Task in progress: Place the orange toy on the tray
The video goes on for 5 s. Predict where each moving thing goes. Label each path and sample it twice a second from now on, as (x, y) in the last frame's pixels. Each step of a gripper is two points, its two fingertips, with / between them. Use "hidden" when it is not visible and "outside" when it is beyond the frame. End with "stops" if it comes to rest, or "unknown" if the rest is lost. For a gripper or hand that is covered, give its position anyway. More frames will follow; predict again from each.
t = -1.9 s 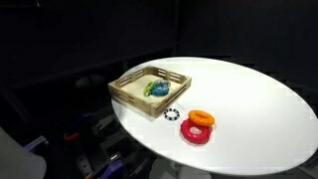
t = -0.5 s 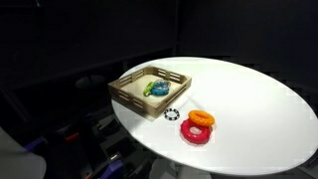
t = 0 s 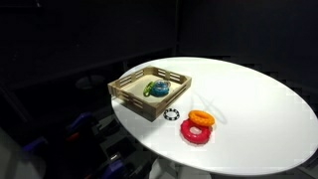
gripper: outside (172, 16)/(158, 13) (179, 35)/(163, 31) (179, 35)/(163, 32) (185, 43)/(169, 38) (197, 69)/(182, 60) (205, 94)/(190, 82) (213, 113)/(197, 98) (218, 125)/(202, 108) (217, 131)/(202, 114) (212, 132)/(203, 121)

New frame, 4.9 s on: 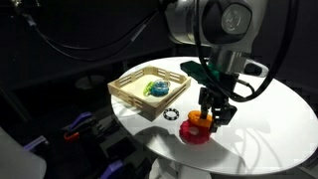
orange ring toy: (201, 118) (203, 116) (204, 108) (200, 87) (186, 71) (172, 72) (161, 76) (157, 80) (154, 89) (153, 92) (154, 92)
gripper: (212, 132)/(203, 121) (208, 128)/(204, 123) (210, 115)/(208, 113) (205, 89)/(203, 88) (190, 74)/(188, 73) (175, 74)/(174, 73) (163, 80)/(162, 79) (159, 83)/(158, 82) (160, 85)/(157, 83) (163, 87)/(156, 78) (165, 80)/(156, 70)

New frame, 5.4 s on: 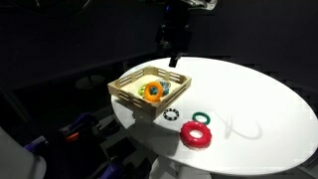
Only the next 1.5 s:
gripper: (171, 67)/(159, 59) (180, 36)/(162, 33) outside outside

